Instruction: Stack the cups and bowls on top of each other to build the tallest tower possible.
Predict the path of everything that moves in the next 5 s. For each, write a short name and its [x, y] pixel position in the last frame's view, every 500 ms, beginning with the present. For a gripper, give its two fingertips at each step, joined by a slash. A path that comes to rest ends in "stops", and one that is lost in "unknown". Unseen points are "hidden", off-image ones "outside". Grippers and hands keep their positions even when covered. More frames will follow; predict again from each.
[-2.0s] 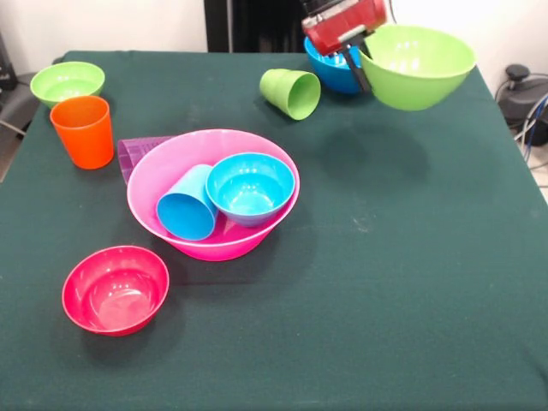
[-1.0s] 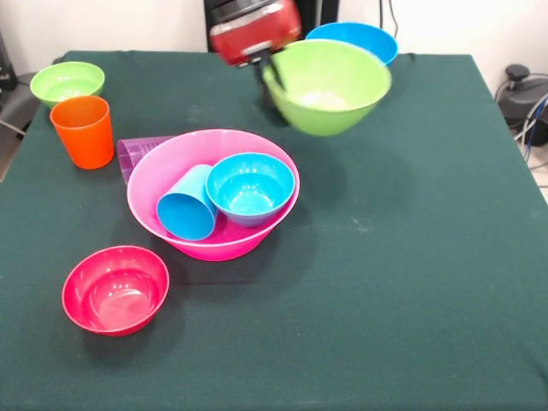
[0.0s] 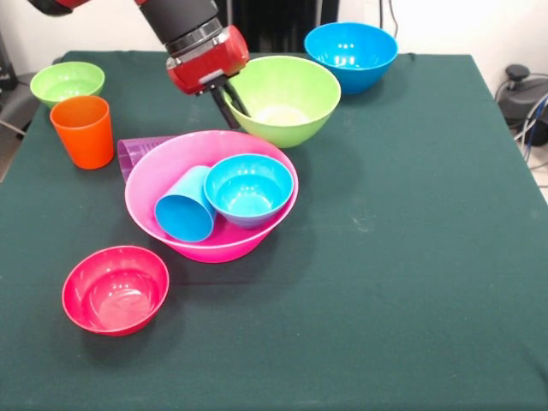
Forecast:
large green bowl: [283, 100] [276, 77] [269, 55] [268, 61] [263, 80] [256, 96] [254, 113] [256, 121] [248, 141] [254, 142] [277, 142]
large pink bowl: [211, 196] [211, 196] [211, 196] [211, 196] [211, 196] [211, 196] [211, 196] [211, 196] [211, 196] [213, 194] [224, 181]
blue cup: [188, 204] [188, 204] [188, 204] [188, 204] [188, 204] [188, 204] [188, 204] [188, 204] [188, 204] [190, 200] [198, 186]
gripper: [244, 123]/[244, 123] [237, 100]/[237, 100] [225, 68]/[225, 68] [226, 81]/[226, 81] [222, 101]/[222, 101] [215, 120]/[215, 120] [212, 139]/[212, 139] [218, 138]/[206, 142] [225, 135]/[199, 145] [224, 117]/[194, 127] [280, 78]/[246, 88]

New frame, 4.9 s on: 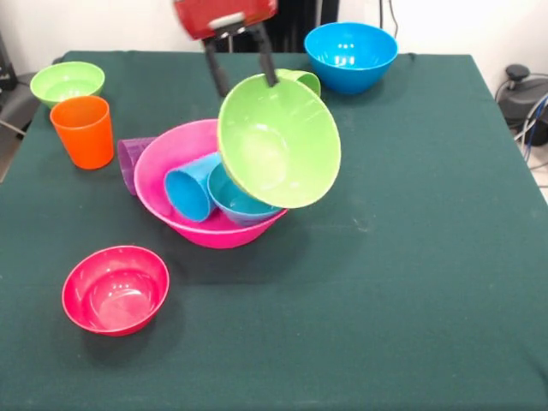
large green bowl: [279, 141] [269, 143] [270, 147] [281, 152] [281, 152] [281, 152] [281, 152] [284, 152] stops
large pink bowl: [218, 183] [246, 171] [262, 164] stops
small blue bowl: [249, 189] [259, 179] [263, 173] [261, 174] [261, 174] [261, 174] [262, 174] [265, 174] stops
blue cup: [198, 186] hidden hidden [247, 172] [247, 172] [247, 172] [247, 172] [251, 173] stops
gripper: [269, 85]/[236, 94] [321, 74]/[287, 82] [320, 67]/[286, 74] [297, 64]/[263, 70] [255, 68]/[223, 73] [196, 91]/[173, 97] [207, 117]/[183, 125] [223, 139]/[196, 150] [223, 141]/[196, 152] [222, 133]/[195, 145] [215, 157]/[188, 172]

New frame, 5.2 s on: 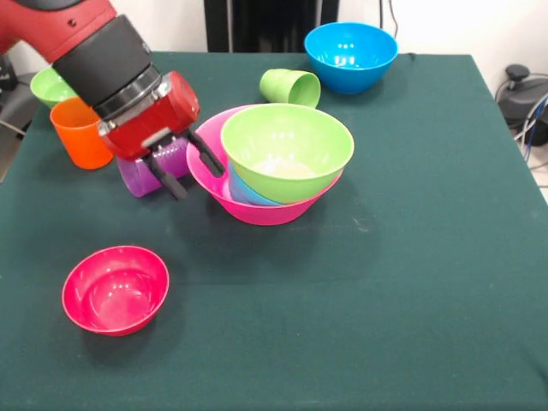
large green bowl: [287, 152] [287, 152] [287, 152] [287, 152] [287, 152] [287, 152] [287, 152] [287, 152] [292, 149] [293, 143] [292, 143]
large pink bowl: [266, 164] [266, 164] [266, 164] [266, 164] [266, 164] [266, 164] [266, 164] [266, 164] [269, 163] [272, 155] [271, 155]
small blue bowl: [268, 174] [268, 174] [268, 174] [268, 174] [268, 174] [268, 174] [268, 174] [268, 174] [272, 171] [274, 164] [272, 164]
blue cup: [254, 173] [254, 173] [254, 173] [254, 173] [254, 173] [254, 173] [254, 173] [254, 173] [257, 170] [259, 163] [258, 163]
gripper: [218, 175]/[190, 192] [217, 190]/[186, 208] [174, 197]/[138, 214] [155, 219]/[118, 238] [161, 258]/[122, 275] [179, 259]/[142, 276] [189, 258]/[151, 274] [218, 257]/[184, 273] [253, 242]/[224, 260] [253, 226]/[226, 245] [245, 222]/[218, 241]

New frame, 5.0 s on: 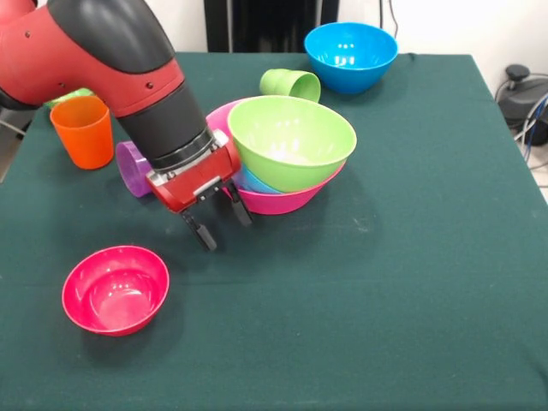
small red bowl: [116, 290] [116, 290] [116, 290] [116, 290] [116, 290] [116, 290] [104, 287] [100, 282] [103, 283] [105, 288] [105, 291]
gripper: [249, 224]/[222, 244] [225, 201]/[197, 221] [188, 190]/[159, 210] [150, 203]/[120, 222] [116, 231]/[81, 249] [109, 263]/[70, 279] [123, 271]/[87, 287] [131, 273]/[97, 289] [132, 273]/[99, 290] [127, 254]/[92, 271] [101, 242]/[63, 259]

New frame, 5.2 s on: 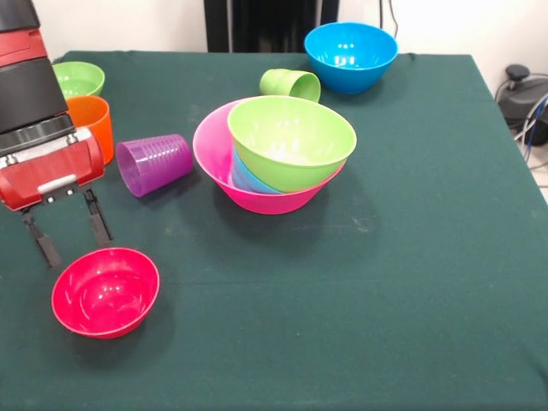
gripper: [106, 242]/[68, 259] [116, 242]/[79, 259] [126, 253]/[91, 272] [131, 262]/[99, 284] [130, 262]/[98, 283] [142, 237]/[111, 260] [142, 254]/[107, 270] [145, 267]/[109, 280] [155, 258]/[121, 272] [165, 249]/[133, 263] [176, 249]/[145, 263]

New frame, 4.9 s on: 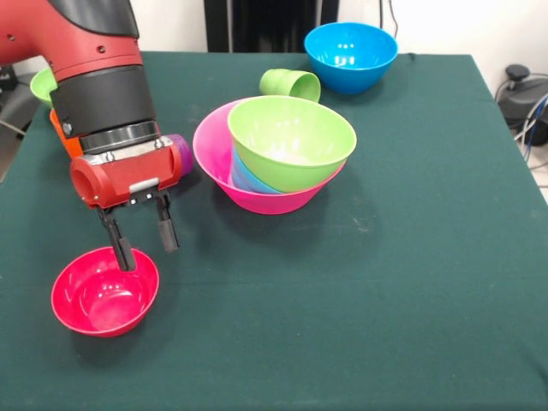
small red bowl: [104, 291] [104, 291] [104, 291] [123, 287] [140, 281] [144, 280] [128, 291] [104, 306] [108, 307] stops
gripper: [173, 248]/[141, 262] [180, 250]/[150, 264] [187, 251]/[157, 265] [201, 254]/[173, 269] [210, 256]/[183, 271] [198, 246]/[170, 261] [166, 234]/[132, 248] [161, 231]/[125, 245] [161, 231]/[125, 245] [156, 231]/[120, 244] [152, 237]/[115, 250]

